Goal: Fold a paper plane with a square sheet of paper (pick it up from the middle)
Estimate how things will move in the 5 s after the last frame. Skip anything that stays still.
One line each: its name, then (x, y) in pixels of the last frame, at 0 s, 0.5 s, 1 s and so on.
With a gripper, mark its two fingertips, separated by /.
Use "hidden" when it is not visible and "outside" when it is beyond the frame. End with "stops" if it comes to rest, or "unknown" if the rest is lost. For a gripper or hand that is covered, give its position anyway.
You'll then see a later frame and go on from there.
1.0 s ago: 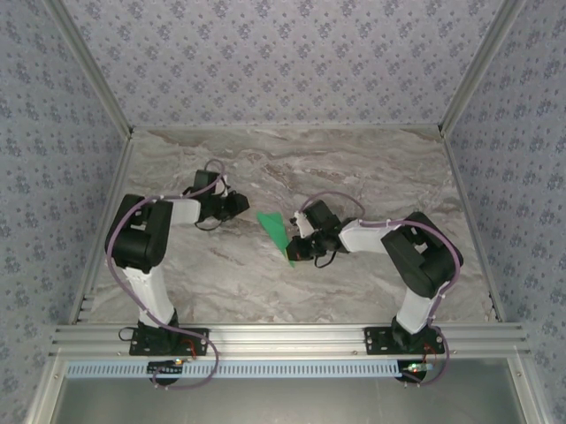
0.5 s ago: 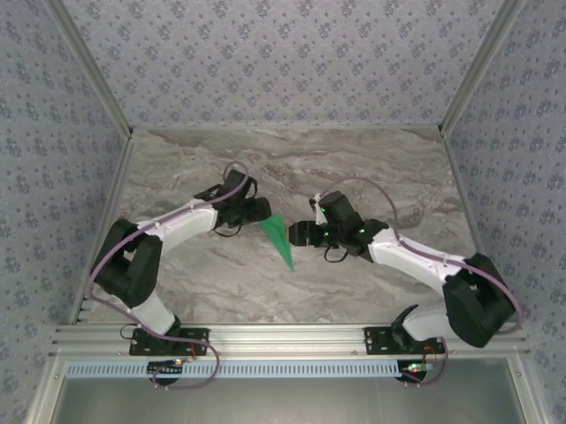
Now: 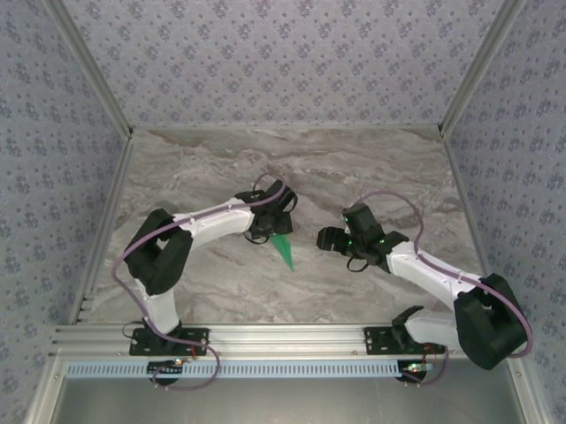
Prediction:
green paper plane: (278, 235) (278, 235) (294, 225) (280, 247) stops
robot's left gripper: (263, 231)/(284, 227) (267, 235)/(271, 234) (280, 220)/(280, 220) (268, 245)/(268, 245) (263, 249)/(263, 248) (263, 248)/(263, 248) stops
robot's right gripper: (321, 240)/(344, 245) (322, 239)/(345, 244) (322, 237)/(345, 243) (301, 245)/(320, 247) (273, 252)/(291, 250) (271, 260)/(284, 257) (270, 265)/(279, 262) (271, 270)/(281, 266) (274, 267)/(288, 263) (274, 266)/(284, 263) (281, 261)/(285, 260)

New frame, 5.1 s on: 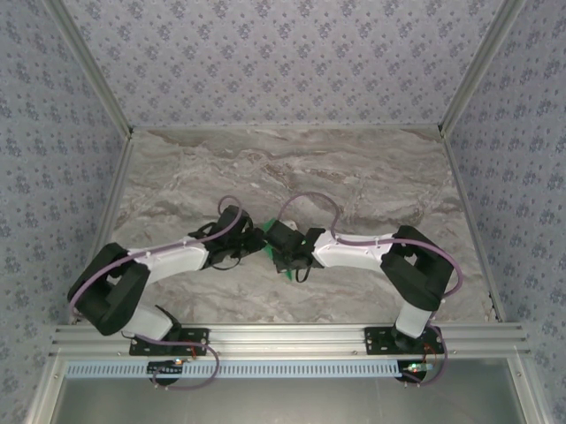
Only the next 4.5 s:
green paper plane: (280, 244) (288, 241) (288, 240) (293, 214) (295, 208) stops
robot's left gripper: (254, 244)/(263, 240) (216, 244)/(243, 231) (213, 246)/(240, 233) (212, 247)/(239, 234) (210, 248)/(239, 236) (199, 223)/(227, 208) (151, 202)/(181, 186) (136, 233)/(166, 220) (151, 213)/(181, 206) (158, 203)/(187, 199)
robot's right gripper: (284, 260)/(287, 259) (286, 254)/(291, 253) (287, 256)/(293, 255) (292, 234)/(295, 234) (295, 219)/(299, 219) (290, 212)/(304, 212) (352, 169)/(386, 178) (407, 213)/(438, 226) (385, 202)/(416, 208) (377, 203)/(408, 206)

